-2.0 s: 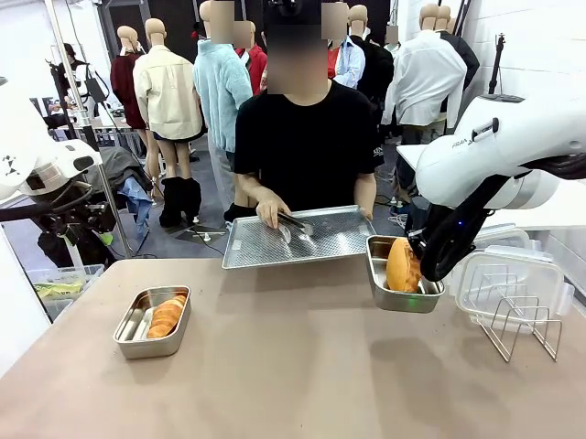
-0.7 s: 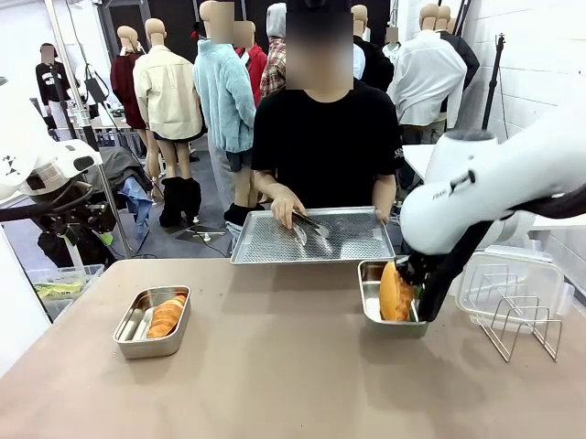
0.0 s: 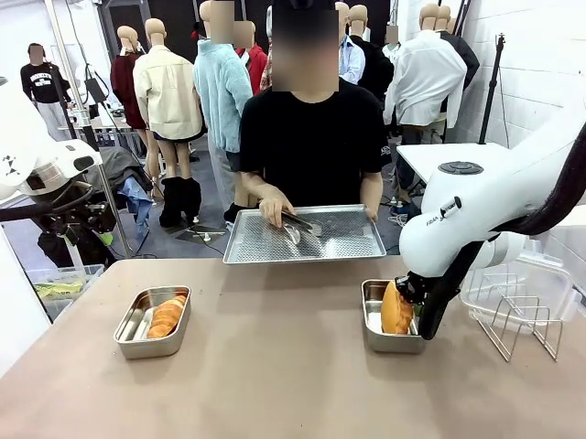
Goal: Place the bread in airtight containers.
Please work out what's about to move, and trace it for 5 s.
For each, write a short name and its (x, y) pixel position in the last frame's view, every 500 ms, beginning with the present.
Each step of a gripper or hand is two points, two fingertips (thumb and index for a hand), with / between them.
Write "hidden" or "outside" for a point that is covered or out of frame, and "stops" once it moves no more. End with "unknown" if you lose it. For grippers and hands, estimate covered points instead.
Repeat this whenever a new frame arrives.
perforated metal tray: (305, 234) (312, 234) (320, 231) (338, 213) (364, 198) (404, 186) (445, 178) (468, 175) (480, 173) (482, 179) (486, 184)
metal tongs: (296, 224) (302, 225) (312, 223) (335, 208) (364, 193) (385, 186) hidden (471, 175) (485, 172) (486, 173) (491, 177)
hand on the left: (295, 215)/(279, 227) (297, 216)/(284, 228) (304, 214)/(293, 227) (324, 202)/(318, 211) (353, 190)/(350, 198) (400, 179)/(399, 187) (451, 172)/(454, 180) (480, 171)/(483, 180) (500, 170)/(503, 177) (494, 185)/(497, 192) (501, 188)/(505, 195)
hand on the right: (368, 211)/(375, 224) (366, 206)/(373, 216) (365, 199)/(373, 208) (367, 187)/(376, 195) (367, 176)/(376, 183) (364, 170)/(372, 177) outside outside outside outside (461, 167)/(468, 164)
robot's left gripper: (108, 242)/(76, 243) (108, 242)/(76, 243) (108, 242)/(76, 243) (108, 242)/(76, 243) (108, 242)/(76, 243) (107, 236)/(75, 237) (88, 216)/(54, 217) (79, 223)/(46, 223) stops
robot's right gripper: (419, 316)/(417, 315) (427, 312)/(409, 311) (439, 287)/(400, 285) (439, 268)/(397, 267) (441, 270)/(399, 269) (442, 263)/(400, 262) (479, 207)/(436, 207) (538, 218)/(509, 222) (532, 207)/(500, 213) stops

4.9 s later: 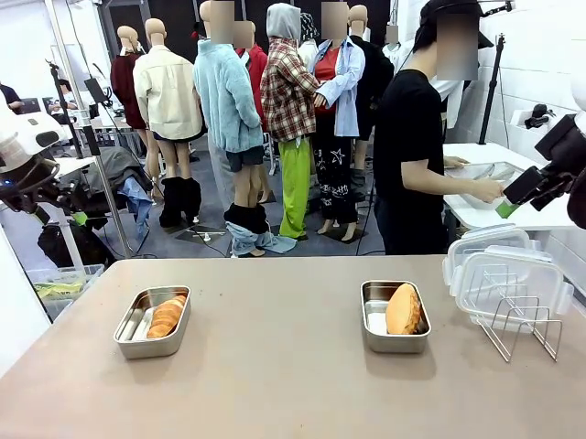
perforated metal tray: (484, 183) (493, 187) stops
metal tongs: (492, 175) (489, 184) stops
hand on the left: (501, 187)/(504, 194) (503, 192)/(506, 202) (504, 195)/(505, 204) (493, 198)/(494, 206) (421, 216)/(421, 224) (308, 259)/(302, 269) (300, 258)/(294, 269) (295, 260)/(287, 271) (274, 265)/(268, 277) (272, 269)/(266, 280) (266, 268)/(261, 280)
hand on the right: (461, 166)/(469, 163) (461, 171)/(467, 168) (460, 171)/(467, 168) (459, 168)/(470, 164) (452, 184)/(460, 181) (400, 235)/(405, 242) (399, 255)/(404, 265) (403, 263)/(407, 273) (385, 263)/(389, 274) (390, 263)/(395, 274) (381, 262)/(385, 273)

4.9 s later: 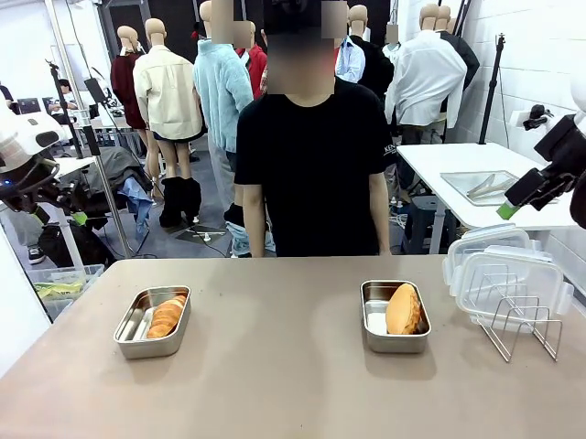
clear plastic lid: (510, 288) (510, 288) (510, 288) (510, 288) (510, 288) (511, 288) (513, 288) (514, 287) (514, 287) (514, 285) (513, 272)
hand on the left: (265, 269)/(259, 280) (271, 267)/(267, 278) (277, 266)/(272, 277) (281, 265)/(277, 277) stops
hand on the right: (381, 262)/(385, 273) (382, 263)/(385, 274) (384, 263)/(388, 274) (388, 262)/(392, 273) stops
robot's right gripper: (533, 208)/(502, 215) (529, 224)/(513, 245) (528, 239)/(517, 263) (525, 248)/(519, 274) (520, 254)/(516, 276) (514, 260)/(514, 281) (512, 268)/(512, 279) (510, 270)/(510, 274) (510, 270)/(510, 273) (510, 270)/(510, 273) (511, 256)/(511, 260)

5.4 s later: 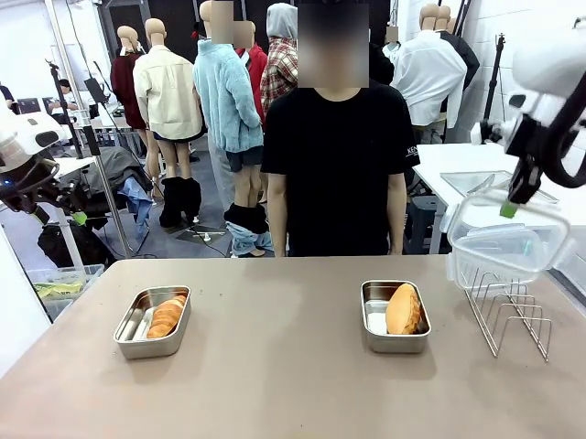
clear plastic lid: (508, 233) (462, 199) (419, 204) (405, 191) (405, 190) (404, 190) (404, 190) (403, 189) (393, 189) (383, 191) (384, 191)
hand on the right: (391, 261)/(395, 272) (391, 261)/(395, 272) (391, 259)/(395, 270) (392, 227)/(400, 232) (412, 152)/(428, 168) (405, 163)/(425, 177) (405, 163)/(425, 177) (405, 163)/(425, 177) (402, 169)/(415, 184) (397, 180)/(397, 195) (393, 183)/(388, 199)
robot's right gripper: (505, 211)/(505, 214) (464, 179)/(460, 179) (428, 185)/(422, 183) (417, 175)/(411, 172) (417, 175)/(411, 171) (416, 175)/(410, 172) (416, 175)/(411, 172) (416, 175)/(411, 171) (437, 174)/(421, 165) (501, 175)/(474, 170) (535, 212)/(515, 221)

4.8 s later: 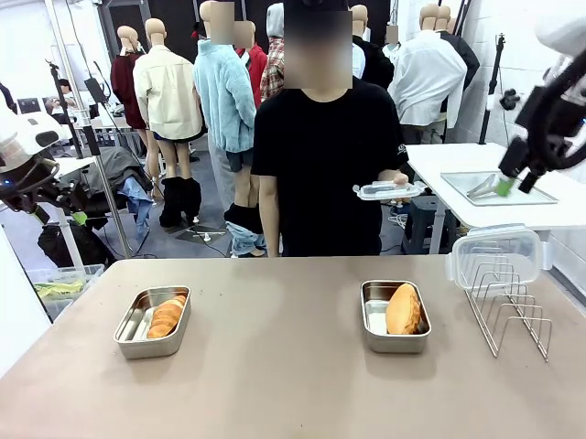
clear plastic lid: (390, 190) (375, 192) (371, 192) (377, 195) (376, 199) (370, 203) (349, 209) (267, 223) (191, 272) (152, 312) (157, 312)
hand on the left: (279, 265)/(274, 277) (273, 268)/(267, 279) (271, 266)/(266, 277) (289, 256)/(283, 265) (310, 235)/(306, 244) (331, 209)/(328, 220) (330, 190)/(328, 204) (243, 204)/(235, 222) (163, 261)/(149, 276) (123, 312)/(105, 324) (130, 315)/(112, 329)
hand on the right: (399, 183)/(395, 198) (385, 182)/(378, 200) (383, 182)/(377, 200) (392, 182)/(385, 198) (397, 187)/(390, 201) (397, 196)/(392, 208) (380, 208)/(376, 218) (299, 232)/(292, 242) (224, 271)/(227, 284) (180, 301)/(193, 319) (177, 306)/(188, 327)
robot's right gripper: (523, 194)/(500, 196) (542, 224)/(523, 237) stops

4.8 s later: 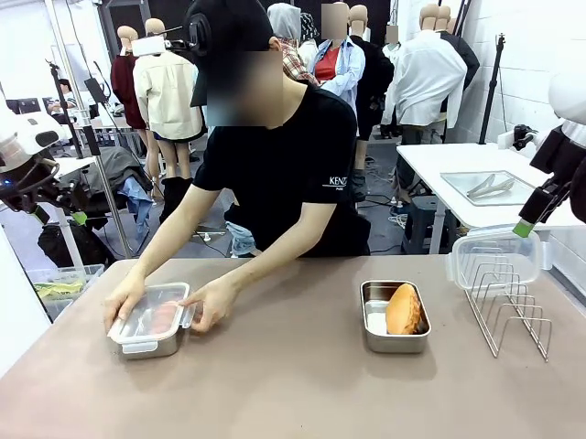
steel container with croissant: (153, 322) (168, 315) stops
croissant: (166, 317) (179, 313) stops
clear plastic lid: (151, 315) (167, 307) stops
hand on the left: (123, 316)/(107, 330) (140, 314)/(118, 328) (139, 309)/(136, 326) (145, 313)/(137, 323) (172, 293)/(159, 312) (196, 273)/(181, 293) (194, 277)/(182, 291) (235, 267)/(225, 277) (289, 264)/(283, 274) (282, 266)/(276, 277) (277, 266)/(272, 277)
hand on the right: (180, 304)/(191, 325) (173, 310)/(184, 330) (180, 297)/(159, 315) (177, 296)/(162, 317) (160, 312)/(153, 333) (164, 310)/(158, 331) (213, 271)/(204, 284) (319, 248)/(316, 259) (396, 259)/(400, 270) (387, 262)/(391, 273) (389, 262)/(394, 273)

